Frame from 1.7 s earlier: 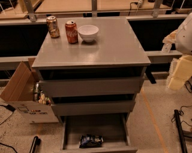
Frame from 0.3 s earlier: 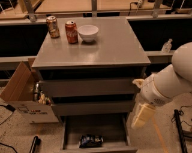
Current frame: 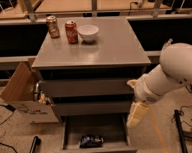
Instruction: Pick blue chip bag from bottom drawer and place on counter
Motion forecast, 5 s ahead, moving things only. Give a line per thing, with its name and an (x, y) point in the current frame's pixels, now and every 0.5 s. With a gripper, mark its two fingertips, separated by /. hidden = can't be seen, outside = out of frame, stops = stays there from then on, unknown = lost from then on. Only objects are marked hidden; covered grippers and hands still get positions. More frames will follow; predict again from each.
robot gripper with cream fingers: (127, 82)/(129, 126) (121, 100)/(126, 142) (119, 103)/(123, 145) (116, 103)/(120, 143) (109, 107)/(112, 143) (102, 112)/(104, 145) (98, 115)/(101, 146) (94, 119)/(96, 145) (91, 125)/(92, 144) (90, 128)/(92, 145) (91, 130)/(92, 147)

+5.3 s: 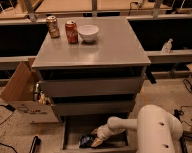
blue chip bag: (91, 141) (90, 141) (88, 140) (87, 138) (86, 135) (84, 136) (83, 136) (81, 134) (77, 128) (74, 125) (75, 124)
robot gripper with cream fingers: (92, 133)/(92, 146) (92, 137)/(92, 143) (92, 137)/(92, 140) (93, 134)/(93, 137) (95, 130)/(95, 134) (94, 129)/(94, 134) (93, 128)/(93, 133) (90, 125)/(91, 129) (86, 116)/(88, 121) (84, 110)/(87, 116) (84, 110)/(87, 115)

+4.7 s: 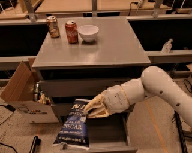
blue chip bag: (74, 126) (75, 123) (78, 114) (78, 93) (79, 75) (81, 59) (85, 46) (89, 42) (92, 44) (95, 49) (98, 53)
robot gripper with cream fingers: (84, 111)/(87, 117) (84, 109)/(87, 114) (84, 100)/(88, 105) (84, 80)/(88, 85) (87, 62)/(90, 68) (91, 48)/(94, 53) (95, 37)/(97, 43) (98, 35)/(100, 40) (100, 37)/(102, 42) (103, 42)/(104, 47) (105, 46)/(106, 52)

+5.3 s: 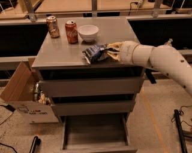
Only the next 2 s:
robot gripper with cream fingers: (107, 47)/(107, 52) (107, 43)/(105, 57) (109, 36)/(105, 64) (114, 31)/(108, 68) (122, 24)/(115, 69)

